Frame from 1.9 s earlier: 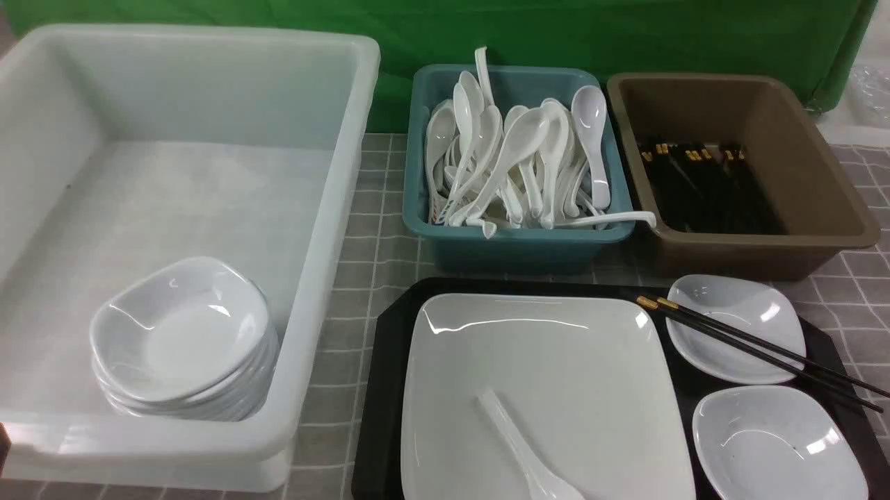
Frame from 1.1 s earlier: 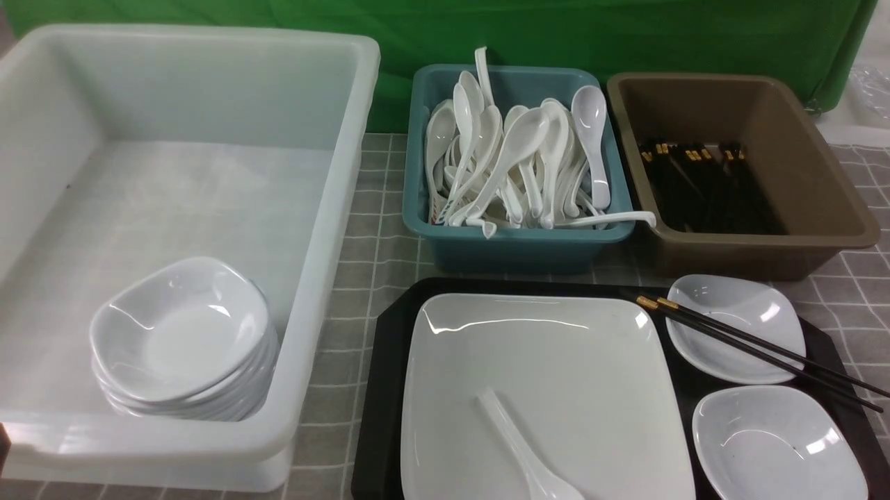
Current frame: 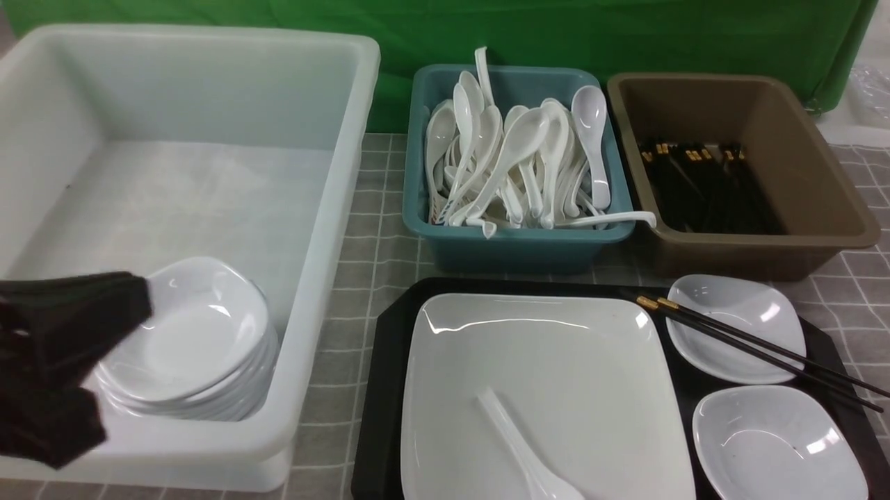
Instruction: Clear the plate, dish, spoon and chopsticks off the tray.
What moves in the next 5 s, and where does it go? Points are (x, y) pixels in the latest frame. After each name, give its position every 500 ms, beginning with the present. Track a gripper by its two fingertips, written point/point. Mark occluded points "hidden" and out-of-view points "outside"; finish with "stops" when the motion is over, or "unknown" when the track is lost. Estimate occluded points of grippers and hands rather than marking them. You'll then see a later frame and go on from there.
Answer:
pair of black chopsticks: (762, 350) (762, 350) (762, 350) (762, 350) (762, 350) (761, 345) (760, 340) (752, 328) (731, 280) (719, 239) (705, 228)
robot's left gripper: (134, 298)/(135, 299) (298, 343)/(299, 344) (287, 311)/(288, 313) (136, 405)/(137, 408) (128, 422)/(129, 424) (124, 406)/(125, 409) (102, 344)/(103, 346) (65, 267)/(67, 270) stops
robot's right gripper: outside outside (805, 359)/(822, 350) (744, 351)/(778, 313) (739, 364)/(770, 333) (742, 362)/(755, 346) (767, 354)/(772, 344) (750, 344)/(756, 333) (706, 286)/(716, 277) (706, 235)/(717, 229) (685, 239)/(696, 233)

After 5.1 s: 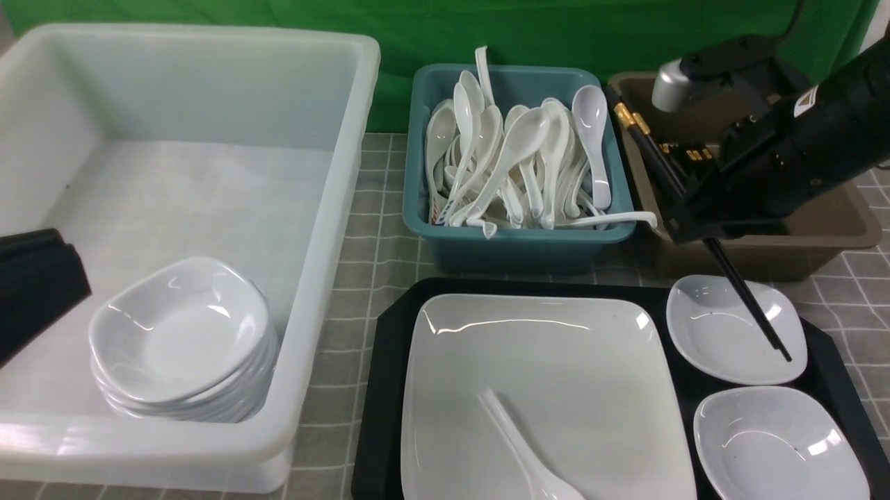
pair of black chopsticks: (701, 228) (740, 114) (712, 153) (710, 177) (709, 192) (709, 192) (709, 192) hidden hidden (709, 192) (709, 192)
small white dish: (780, 451) (780, 451) (780, 451) (780, 451) (780, 451) (780, 449) (673, 390) (404, 252) (197, 267) (171, 320) (172, 324)
robot's left gripper: (61, 264)/(63, 266) (49, 245)/(51, 247) (26, 211)/(28, 213) (47, 245)/(49, 247) (63, 274)/(65, 277) (65, 278)/(67, 280) (73, 296)/(75, 298) outside outside outside outside
robot's right gripper: (680, 224)/(691, 218) (723, 110)/(735, 109) (732, 107)/(761, 107) (803, 96)/(825, 94) outside/(800, 467) outside/(764, 478) (739, 498)/(753, 477) (498, 233)/(503, 223) (180, 306)/(181, 297) (217, 350)/(222, 284) (623, 244)/(640, 212)

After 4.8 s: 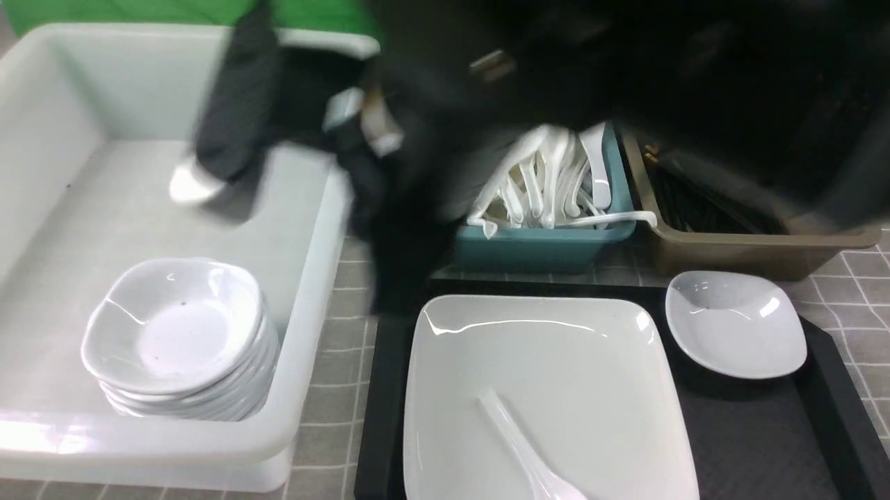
small white dish: (736, 325) (736, 325) (737, 325) (728, 290) (422, 257) (189, 293) (167, 321) stops
white soup spoon: (533, 457) (533, 457) (533, 457) (533, 457) (533, 457) (533, 457) (533, 457) (533, 457) (533, 457) (546, 453) (563, 263)
robot's left gripper: outside (43, 255)/(45, 256) (52, 253)/(54, 254) (53, 254)/(55, 255) outside outside outside outside (112, 356)/(114, 358) (113, 354)/(115, 356) (105, 296)/(107, 298)
robot's right gripper: (379, 233)/(390, 193) (716, 386)/(742, 343) (698, 387)/(716, 356) (725, 345)/(728, 339) (392, 214)/(397, 204) (99, 301)/(102, 291) (208, 351)/(223, 267) (480, 277)/(517, 243) (491, 427)/(541, 403) (505, 436)/(526, 422) (529, 153)/(543, 150)

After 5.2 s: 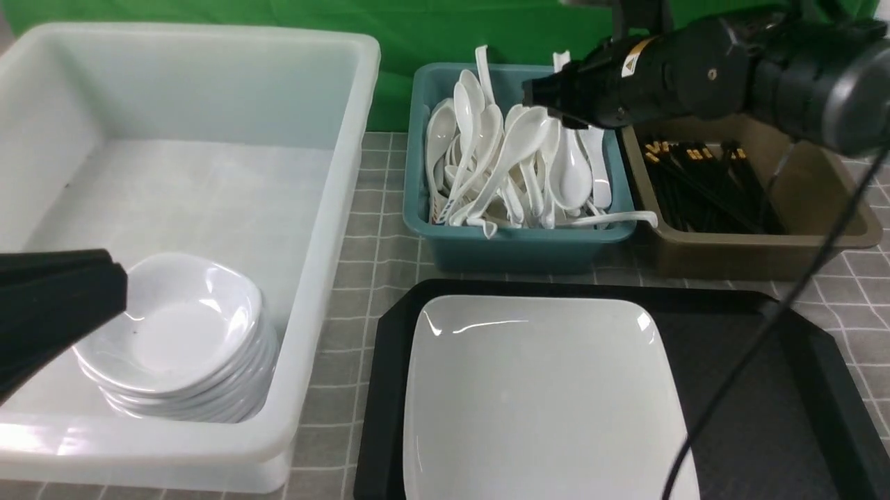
white soup spoon: (569, 139) (569, 148) (569, 158) stops
large white square plate: (548, 412) (548, 412) (548, 412) (549, 412) (550, 410) (558, 424) (571, 448) (490, 242) (122, 118) (118, 185) (136, 203)
robot's left gripper: (108, 283)/(110, 284) (221, 300)/(222, 302) (425, 488)/(425, 491) (444, 498)/outside (458, 488)/outside outside outside (398, 224)/(401, 231) (164, 136)/(166, 139) (185, 207)/(187, 211) (177, 178)/(214, 227)
robot's right gripper: (556, 105)/(572, 105) (607, 58)/(637, 52) (812, 274)/(816, 271) outside outside outside outside outside outside (887, 297)/outside (878, 332)/(881, 328)

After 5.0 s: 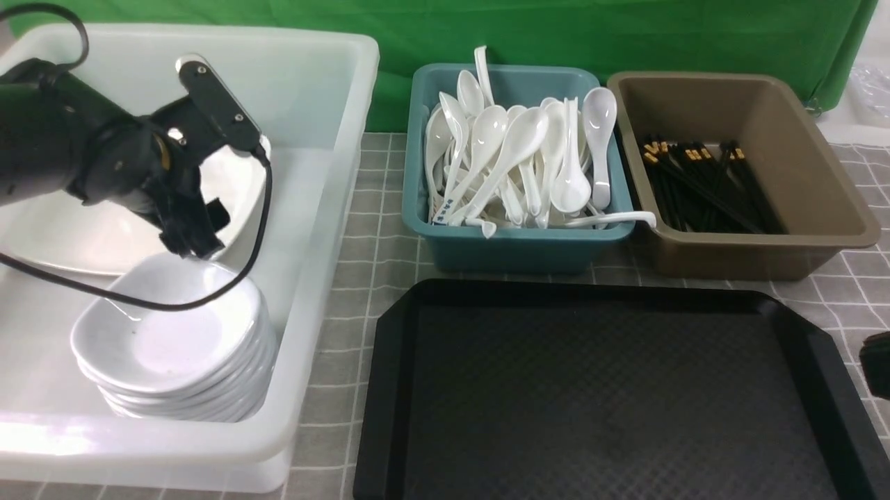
robot's left gripper: (177, 178)/(214, 227) (244, 80)/(264, 91) (164, 232)/(165, 233) (194, 343)/(195, 344) (209, 396)/(210, 397) (209, 397)/(210, 398) (210, 399)/(211, 400) (210, 399)/(211, 400) (61, 353)/(62, 353) outside outside
robot's right gripper: (878, 332)/(881, 328) outside outside outside outside outside outside outside outside stops

